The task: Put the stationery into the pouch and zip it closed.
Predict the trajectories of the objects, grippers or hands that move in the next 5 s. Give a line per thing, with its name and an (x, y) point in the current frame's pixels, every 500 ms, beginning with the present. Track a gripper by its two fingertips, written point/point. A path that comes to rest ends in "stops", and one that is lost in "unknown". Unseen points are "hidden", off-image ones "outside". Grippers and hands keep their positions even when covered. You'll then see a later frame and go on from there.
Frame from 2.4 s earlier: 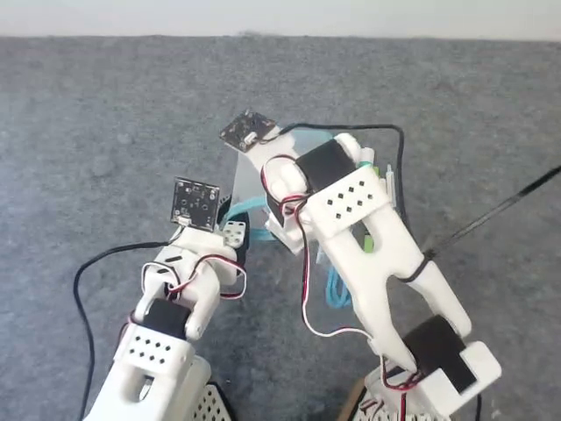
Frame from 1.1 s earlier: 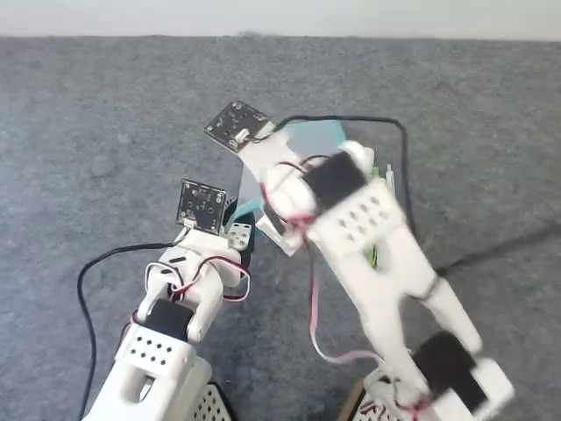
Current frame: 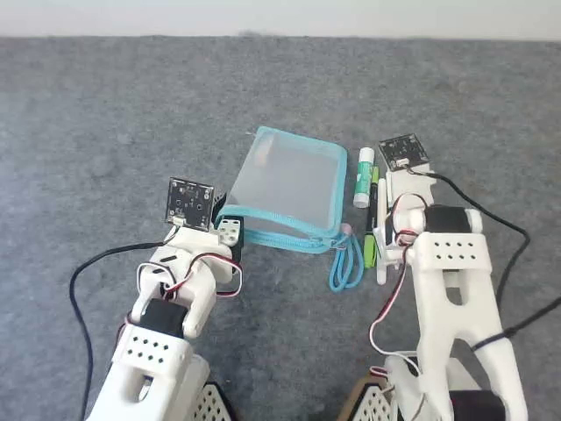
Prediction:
mesh pouch with blue trim: (285, 191) (285, 191) (285, 191) (285, 191) (285, 191) (254, 182) (235, 176) (235, 176) (242, 177) (258, 179) (274, 181)
light blue pen: (394, 217) (394, 217) (395, 217) (397, 212) (334, 208) (307, 221) (279, 241) (263, 250) (266, 238) hidden hidden
small pale eraser: (263, 151) (263, 151) (263, 151) (263, 151) (263, 151) (227, 147) (204, 144) (203, 144) (203, 144) hidden hidden
left gripper: (224, 198)/(228, 208) (224, 198)/(228, 208) (224, 198)/(228, 208) (224, 198)/(228, 208) (224, 198)/(228, 208) (191, 193)/(197, 202) (172, 189)/(178, 198) (172, 189)/(178, 198) (180, 192)/(186, 200) (201, 197)/(207, 205) (223, 202)/(228, 210)
right gripper: (389, 215)/(409, 212) (387, 220)/(404, 218) (392, 221)/(401, 219) (394, 217)/(403, 214) (340, 224)/(349, 217) (313, 234)/(321, 227) (288, 253)/(294, 245) (273, 262)/(279, 253) (270, 238)/(278, 229) (266, 216)/(278, 206) (261, 195)/(277, 183)

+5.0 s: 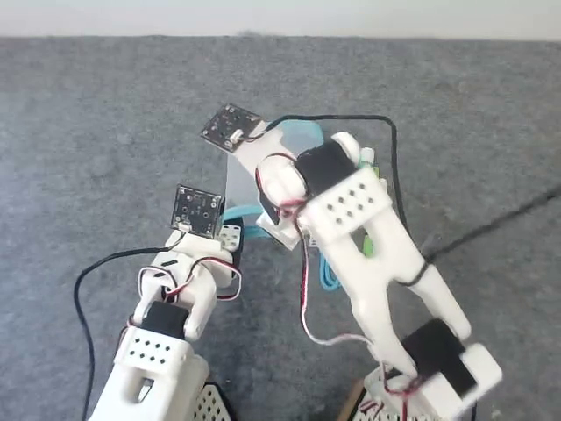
mesh pouch with blue trim: (274, 181) (266, 184) (260, 184) (270, 182) (266, 182) (266, 182) (266, 182) (266, 182) (261, 181) (255, 180) (248, 178)
light blue pen: hidden (266, 202) (259, 195) (281, 180) (278, 176) (283, 171) (286, 168) (286, 168) (280, 167) (272, 166) (264, 166)
cream white pen: (381, 231) (381, 231) (381, 231) (381, 231) (381, 231) (381, 231) (381, 233) (347, 216) (327, 219) (312, 229) (297, 239)
green and black highlighter: (372, 217) (371, 217) (370, 217) (370, 217) (370, 217) hidden (361, 217) stops
green and white glue stick: (364, 177) hidden hidden hidden hidden (363, 177) (340, 175) (329, 174) stops
small pale eraser: hidden (238, 144) (234, 144) (235, 144) (234, 144) (234, 144) (234, 144) (234, 144) (230, 143) (224, 142) (219, 141)
left gripper: (223, 202)/(228, 210) (206, 199)/(212, 209) (199, 197)/(205, 206) (213, 201)/(218, 211) (208, 200)/(213, 209) (209, 200)/(214, 209) (209, 200)/(214, 209) (209, 200)/(214, 209) (202, 198)/(208, 207) (194, 196)/(200, 205) (186, 194)/(192, 203)
right gripper: (261, 195)/(277, 183) (344, 183)/(363, 175) (356, 203)/(375, 197) (362, 211)/(380, 207) (367, 215)/(384, 211) (374, 225)/(387, 222) (375, 230)/(385, 227) (352, 229)/(361, 222) (332, 233)/(340, 225) (315, 239)/(322, 231) (297, 246)/(303, 237)

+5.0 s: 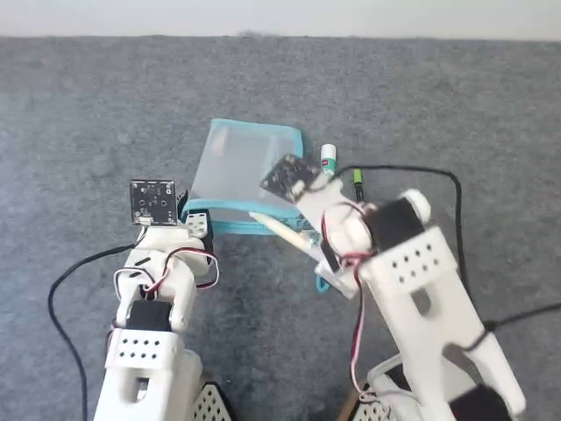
mesh pouch with blue trim: (248, 178) (259, 176) (268, 176) (266, 181) (265, 183) stops
cream white pen: (297, 239) (290, 218) (279, 200) (249, 191) (236, 188) stops
small pale eraser: (219, 141) (228, 142) (237, 143) stops
left gripper: (186, 194)/(192, 203) (205, 198)/(211, 207) (219, 201)/(224, 209) (209, 199)/(215, 208) (204, 198)/(210, 207) stops
right gripper: (297, 246)/(303, 237) (287, 222)/(295, 213) (285, 201)/(294, 193) (311, 191)/(327, 182) (326, 196)/(346, 186) (336, 209)/(355, 201) (345, 223)/(364, 215) (350, 226)/(367, 220) (354, 227)/(369, 221) (359, 229)/(369, 225) (341, 239)/(349, 234)

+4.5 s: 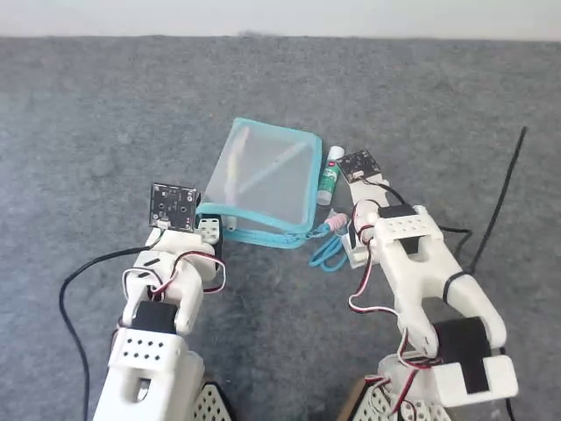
mesh pouch with blue trim: (262, 184) (263, 185) (263, 185) (261, 184) (251, 181) (253, 179) (250, 176) (253, 175) (255, 175) (260, 175) (250, 176)
light blue pen: (271, 169) (271, 169) (271, 169) (268, 168) (256, 163) (256, 160) (250, 159) stops
cream white pen: (231, 190) (232, 191) (233, 192) (231, 192) (217, 189) (219, 188) (218, 187) (223, 187) (223, 187) (223, 185) (217, 182)
green and black highlighter: hidden hidden hidden (301, 250) (290, 261) (272, 227) (263, 213) (256, 203) (258, 205) (245, 196) (238, 175)
small pale eraser: (240, 141) (240, 141) (240, 141) (237, 141) (225, 139) (223, 139) (214, 139) stops
left gripper: (200, 196)/(206, 206) (201, 197)/(207, 207) (202, 198)/(208, 208) (200, 199)/(206, 208) (188, 197)/(195, 207) (192, 197)/(199, 207) (194, 198)/(201, 207) (200, 198)/(206, 207) (201, 198)/(207, 206) (208, 196)/(214, 205) (193, 192)/(199, 201)
right gripper: (359, 229)/(369, 225) (341, 239)/(349, 234) (322, 248)/(330, 242) (303, 259)/(310, 252) (286, 263)/(292, 255) (268, 229)/(275, 222) (264, 216)/(273, 208) (277, 208)/(295, 194) (351, 206)/(371, 198) (370, 213)/(389, 206) (371, 215)/(390, 209)

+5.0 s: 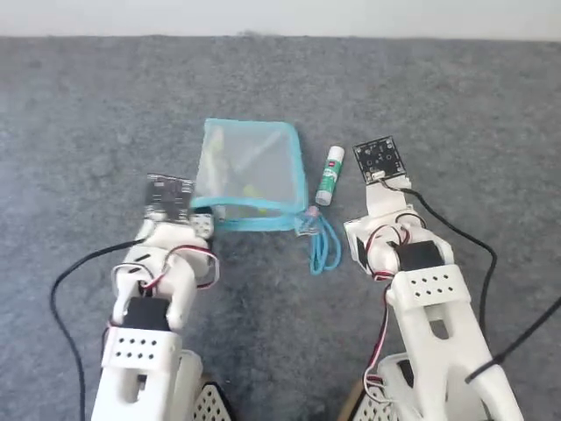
mesh pouch with blue trim: (250, 176) (236, 177) (238, 174) (241, 174) (248, 175) stops
cream white pen: (217, 182) (201, 182) (205, 184) (208, 186) (217, 186) stops
green and black highlighter: (238, 175) (241, 170) (250, 159) (254, 158) (262, 157) stops
green and white glue stick: (330, 175) (330, 175) (330, 175) (329, 175) (328, 175) (326, 175) (326, 175) (328, 175) (337, 174) (362, 163) (327, 209)
small pale eraser: (216, 141) (208, 143) (203, 141) (202, 140) (208, 139) stops
left gripper: (193, 192)/(199, 201) (173, 189)/(180, 198) (181, 191)/(187, 201) (185, 196)/(191, 205) (193, 197)/(200, 206) stops
right gripper: (371, 215)/(390, 209) (371, 215)/(390, 209) (367, 206)/(387, 200) (347, 181)/(370, 176) (335, 174)/(361, 171) (323, 171)/(350, 169) (315, 176)/(339, 174) (319, 179)/(337, 176) (328, 176)/(346, 174) (354, 168)/(372, 163) (324, 219)/(339, 207)

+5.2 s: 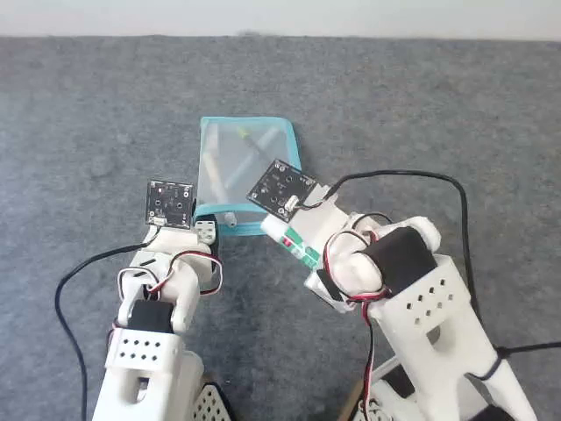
mesh pouch with blue trim: (250, 176) (250, 176) (250, 176) (250, 175) (242, 169) (239, 167) (245, 170) stops
light blue pen: (249, 159) (249, 159) (249, 159) (249, 159) hidden hidden (237, 153) stops
cream white pen: (218, 188) (218, 188) (218, 188) (218, 187) (212, 183) (207, 182) (207, 185) stops
green and black highlighter: (264, 160) (264, 160) (264, 160) hidden hidden hidden (244, 141) stops
green and white glue stick: (295, 245) (288, 247) (283, 245) (271, 227) hidden hidden (261, 167) stops
small pale eraser: (211, 139) (211, 139) (211, 139) (211, 139) (197, 141) (190, 142) (199, 139) (199, 139) (200, 139) stops
right gripper: (295, 256)/(306, 240) (287, 257)/(298, 243) (281, 254)/(291, 240) (268, 235)/(279, 222) (244, 206)/(256, 193) (257, 176)/(277, 162) (317, 146)/(340, 134) (331, 170)/(352, 160) (315, 183)/(332, 174) (311, 208)/(324, 198) (294, 223)/(303, 212)

